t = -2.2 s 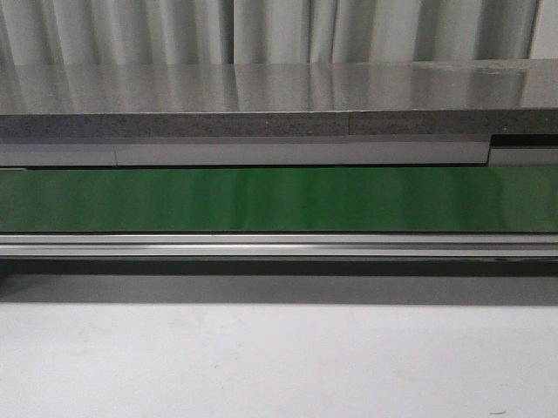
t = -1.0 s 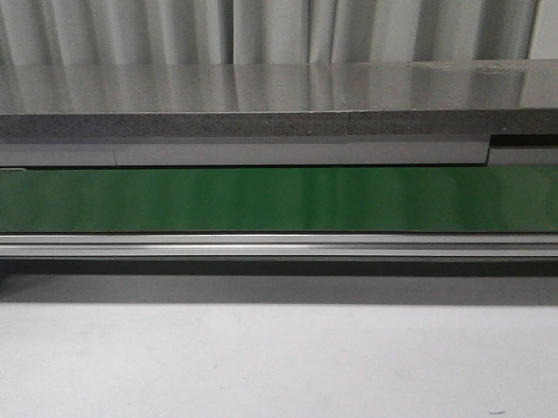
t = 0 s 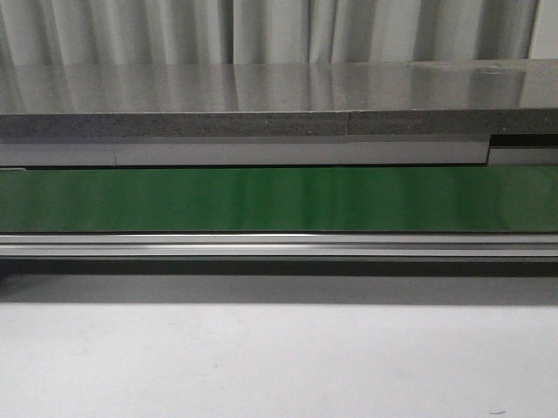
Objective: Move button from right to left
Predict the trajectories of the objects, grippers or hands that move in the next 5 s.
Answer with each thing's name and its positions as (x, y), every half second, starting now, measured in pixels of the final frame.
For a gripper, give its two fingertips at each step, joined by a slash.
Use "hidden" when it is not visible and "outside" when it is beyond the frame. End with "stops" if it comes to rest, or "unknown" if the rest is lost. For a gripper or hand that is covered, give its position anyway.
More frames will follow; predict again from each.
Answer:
black push button with yellow cap: hidden hidden hidden (549, 171) (524, 178) (488, 180) (451, 180) (411, 180) (372, 181) (334, 181) (295, 181)

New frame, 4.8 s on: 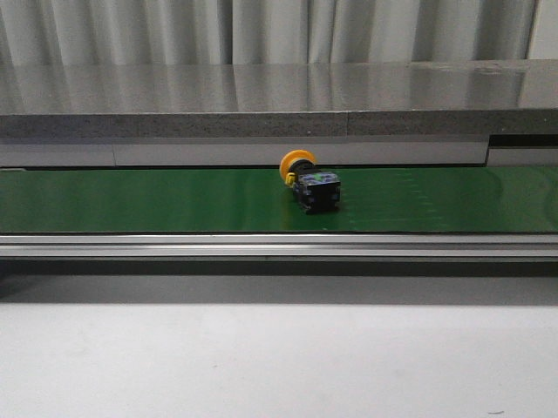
black push button with yellow cap: (310, 181) (273, 181) (236, 181) (197, 181) (160, 182) (123, 182) (84, 175) (44, 140) hidden hidden hidden
black gripper: outside outside outside outside (0, 120)/(94, 118) (26, 155)/(118, 153) (47, 184)/(129, 180) (27, 163)/(71, 157) outside outside outside

